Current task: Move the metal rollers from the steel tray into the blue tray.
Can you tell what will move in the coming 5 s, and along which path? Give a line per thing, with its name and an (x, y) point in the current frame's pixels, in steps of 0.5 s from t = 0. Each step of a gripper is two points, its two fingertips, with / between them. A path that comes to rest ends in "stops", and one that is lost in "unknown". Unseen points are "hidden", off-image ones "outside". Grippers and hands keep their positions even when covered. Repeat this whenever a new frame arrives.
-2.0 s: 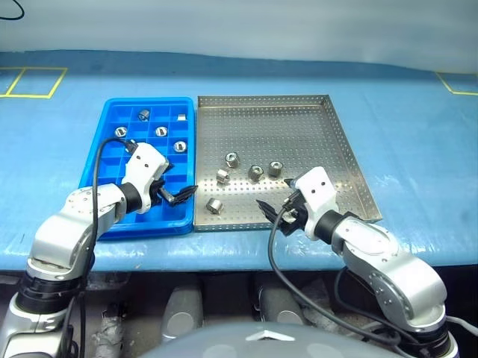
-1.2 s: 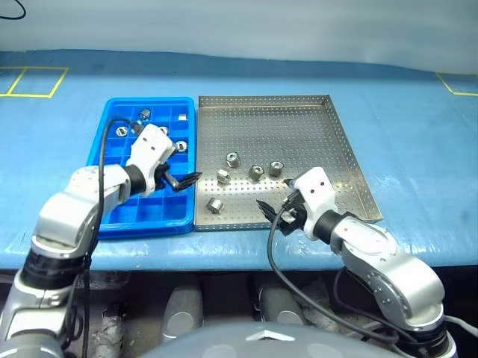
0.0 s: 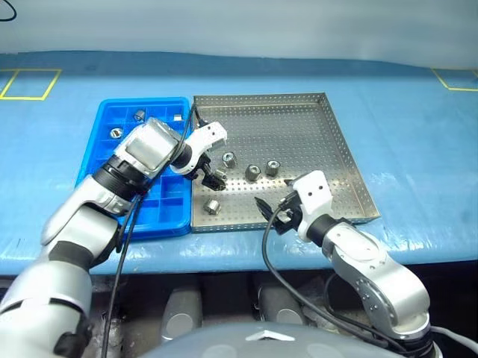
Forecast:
metal roller: (220, 176) (221, 178) (220, 180) (222, 179) (225, 178) (225, 177) (224, 177) (207, 174) (169, 166) (128, 157) (117, 162)
metal roller: (229, 160) (229, 160) (225, 160) (228, 160) (229, 160) (230, 160) (228, 160) (229, 160) (236, 160) stops
metal roller: (273, 168) (272, 168) (268, 167) (271, 167) (273, 168) (272, 168) (271, 168) (272, 168) (280, 170) stops
metal roller: (252, 172) (252, 172) (249, 172) (251, 172) (253, 172) (253, 172) (251, 172) (252, 173) (259, 173) stops
left gripper: (217, 167)/(225, 188) (217, 175)/(223, 189) (215, 177)/(217, 183) (218, 172)/(226, 188) (223, 167)/(235, 193) (227, 167)/(236, 192) (228, 170)/(235, 187) (210, 169)/(215, 178) (167, 162)/(177, 168) (122, 154)/(136, 154) (109, 157)/(125, 156)
right gripper: (255, 197)/(284, 180) (255, 198)/(284, 181) (256, 198)/(285, 181) (254, 196)/(283, 179) (253, 195)/(282, 178) (255, 198)/(284, 182) (256, 198)/(286, 182) (251, 198)/(278, 180) (235, 200)/(259, 176) (222, 200)/(244, 172) (223, 201)/(245, 175)

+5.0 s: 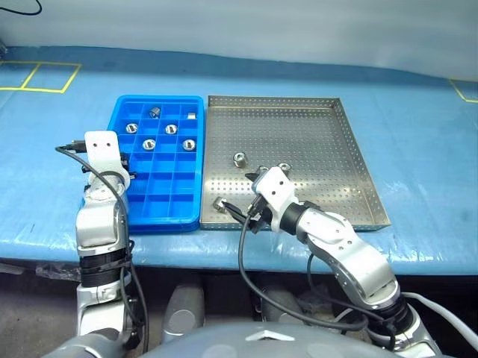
metal roller: (117, 162) hidden hidden (108, 169) (105, 169) (109, 166) (134, 156) (134, 156) hidden hidden hidden
metal roller: (240, 160) (240, 160) (236, 160) (231, 160) (223, 156) (155, 135) (118, 177) (137, 172) hidden hidden hidden
metal roller: (220, 204) (220, 204) (217, 205) (214, 206) (210, 207) (214, 206) (228, 203) (228, 203) (226, 203) (220, 205) (214, 206)
metal roller: (283, 170) (284, 170) (279, 169) (274, 168) (270, 168) (274, 169) (293, 173) (293, 173) (291, 172) (283, 170) (274, 168)
metal roller: (263, 173) (263, 173) (259, 173) (254, 172) (250, 172) (254, 172) (272, 175) (272, 175) (270, 175) (262, 173) (254, 172)
left gripper: (109, 157)/(125, 156) (116, 130)/(149, 127) (162, 129)/(189, 132) (208, 146)/(226, 156) (223, 150)/(232, 159) (149, 132)/(164, 133) (111, 174)/(125, 174) (131, 169)/(146, 169) (131, 157)/(164, 158) (169, 160)/(184, 166) (202, 181)/(198, 192)
right gripper: (223, 201)/(245, 175) (223, 198)/(248, 173) (227, 196)/(254, 173) (231, 194)/(259, 173) (233, 194)/(261, 173) (216, 198)/(240, 173) (193, 207)/(214, 177) (196, 209)/(217, 181) (199, 206)/(220, 177) (211, 204)/(235, 180) (224, 203)/(250, 183)

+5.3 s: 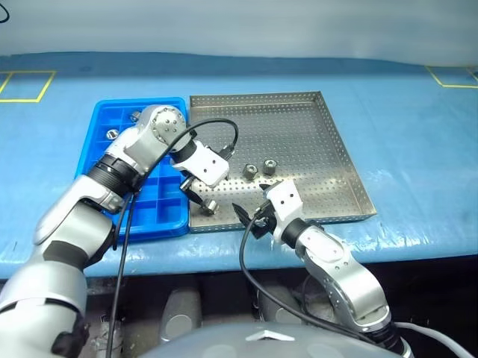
metal roller: hidden (99, 171) (98, 172) hidden hidden (130, 158) (127, 159) (122, 160) (119, 162) stops
metal roller: (210, 207) (206, 207) (214, 201) hidden hidden hidden hidden (109, 209) stops
metal roller: hidden hidden hidden hidden (304, 209) (307, 210) (307, 210) hidden (301, 208) (298, 205) (289, 191)
metal roller: (270, 167) (265, 166) (266, 167) (277, 169) (285, 171) (288, 172) (288, 172) hidden (282, 170) stops
metal roller: (249, 172) (246, 172) (247, 172) (256, 173) (265, 173) (269, 174) (267, 174) (264, 173) stops
left gripper: (223, 193)/(205, 208) (214, 201)/(205, 215) (206, 194)/(200, 203) (140, 184)/(147, 186) (101, 185)/(117, 182) (97, 194)/(122, 189) (121, 175)/(155, 171) (179, 158)/(210, 165) (204, 174)/(232, 189) (210, 178)/(237, 195) (201, 175)/(231, 190)
right gripper: (232, 203)/(259, 185) (234, 201)/(261, 183) (233, 198)/(261, 181) (224, 199)/(249, 179) (215, 202)/(239, 179) (212, 206)/(234, 181) (229, 193)/(251, 174) (266, 179)/(289, 170) (284, 196)/(308, 185) (281, 207)/(302, 193) (276, 193)/(294, 180)

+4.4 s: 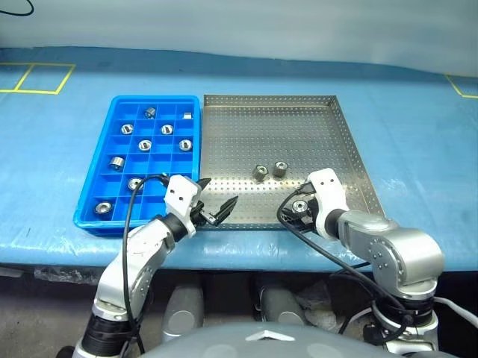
metal roller: (117, 163) (118, 163) (120, 161) (132, 156) (161, 145) (177, 142) (193, 138) (196, 137) (181, 140) (148, 150) (124, 159)
metal roller: (135, 184) (136, 184) (139, 182) (150, 177) (174, 169) (188, 166) (202, 162) (205, 162) (192, 165) (178, 168) (140, 182)
metal roller: (103, 208) (105, 210) (108, 209) (117, 200) (144, 189) (158, 183) (171, 177) (174, 176) hidden hidden (111, 207)
metal roller: (300, 208) (291, 194) (272, 175) (219, 143) (192, 146) (207, 145) (221, 143) (226, 149) (215, 153) (184, 159) (163, 165)
metal roller: (280, 169) (281, 169) (282, 169) hidden (319, 183) (334, 191) (348, 198) (351, 200) (338, 192) (308, 178) (286, 171)
metal roller: (260, 172) (261, 173) (261, 173) hidden (297, 182) (310, 188) (324, 194) (327, 195) (315, 189) (287, 178) (266, 173)
left gripper: (211, 178)/(238, 196) (203, 175)/(232, 191) (187, 173)/(218, 185) (142, 175)/(177, 179) (118, 188)/(158, 187) (125, 183)/(164, 183) (132, 178)/(170, 178) (138, 175)/(175, 177) (154, 170)/(190, 176) (174, 165)/(207, 174) (184, 165)/(216, 176)
right gripper: (282, 210)/(304, 195) (277, 196)/(295, 182) (261, 177)/(277, 164) (208, 147)/(227, 136) (181, 151)/(201, 139) (197, 150)/(216, 138) (213, 149)/(230, 138) (218, 150)/(237, 139) (259, 153)/(283, 145) (301, 166)/(328, 157) (295, 166)/(321, 158)

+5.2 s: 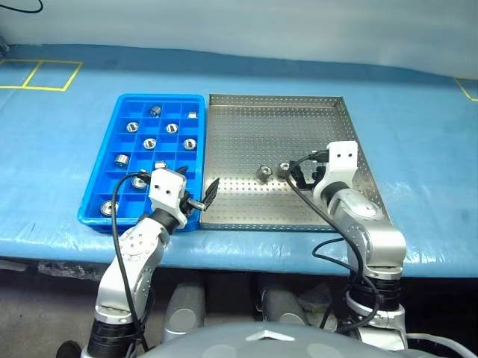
metal roller: (122, 160) (121, 161) (122, 161) (128, 158) (141, 152) (145, 151) (140, 152) (132, 156) (125, 160) (123, 160) (130, 157)
metal roller: (140, 182) (139, 182) (140, 182) (145, 180) (157, 175) (160, 173) (156, 175) hidden hidden hidden (148, 178)
metal roller: (109, 208) (108, 209) (109, 208) (113, 206) hidden hidden (125, 199) (119, 203) (113, 207) (111, 207) hidden
metal roller: (161, 166) (161, 166) (161, 165) (167, 164) (178, 160) (182, 160) (177, 161) (170, 163) (164, 165) (162, 165) (168, 163)
metal roller: (284, 170) (285, 170) (281, 163) (234, 146) (210, 166) (200, 175) (197, 182) (191, 184) (185, 185) (183, 186) (188, 184)
metal roller: (264, 173) (264, 172) (253, 173) (257, 177) (269, 175) (275, 174) hidden hidden (259, 171) (252, 163) (212, 174)
left gripper: (187, 166)/(219, 177) (190, 168)/(221, 179) (182, 169)/(213, 179) (156, 176)/(190, 181) (147, 180)/(183, 183) (150, 178)/(186, 182) (159, 171)/(193, 177) (166, 167)/(200, 175) (171, 166)/(205, 173) (167, 167)/(201, 174) (149, 180)/(185, 183)
right gripper: (291, 161)/(315, 154) (274, 167)/(297, 157) (271, 162)/(287, 154) (223, 148)/(242, 139) (202, 171)/(219, 160) (191, 180)/(210, 167) (216, 157)/(239, 145) (235, 163)/(258, 151) (246, 175)/(267, 163) (242, 164)/(261, 156) (205, 180)/(220, 168)

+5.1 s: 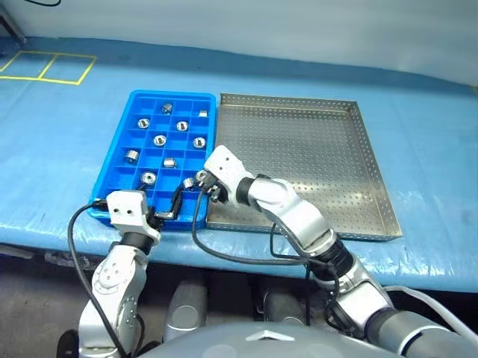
metal roller: (131, 156) (155, 148) (159, 147) (154, 149) (136, 156) (118, 163) (116, 163) (119, 162) (119, 162) (119, 162) hidden
metal roller: (148, 178) (168, 171) (173, 170) (170, 172) hidden hidden hidden hidden hidden hidden hidden
metal roller: hidden (138, 191) hidden hidden hidden (104, 214) (105, 212) stops
metal roller: (170, 163) (190, 158) (194, 158) (193, 158) hidden hidden hidden hidden hidden hidden (160, 167)
metal roller: (190, 183) hidden hidden (208, 182) (194, 185) (181, 189) stops
metal roller: (202, 177) (183, 191) (184, 197) (179, 200) hidden hidden hidden (153, 212) stops
left gripper: (145, 183)/(181, 185) (128, 193)/(165, 192) (140, 178)/(177, 181) (153, 163)/(188, 169) (155, 155)/(189, 161) (156, 147)/(190, 154) (162, 148)/(182, 152) (168, 151)/(173, 151) (171, 150)/(176, 151) (167, 147)/(171, 147) (155, 144)/(160, 144)
right gripper: (196, 184)/(211, 171) (177, 197)/(190, 183) (182, 196)/(201, 176) (203, 189)/(225, 165) (229, 184)/(255, 167) (254, 179)/(284, 170) (266, 177)/(283, 174) (271, 177)/(276, 176) (273, 175)/(278, 173) (279, 171)/(282, 169) (291, 165)/(294, 163)

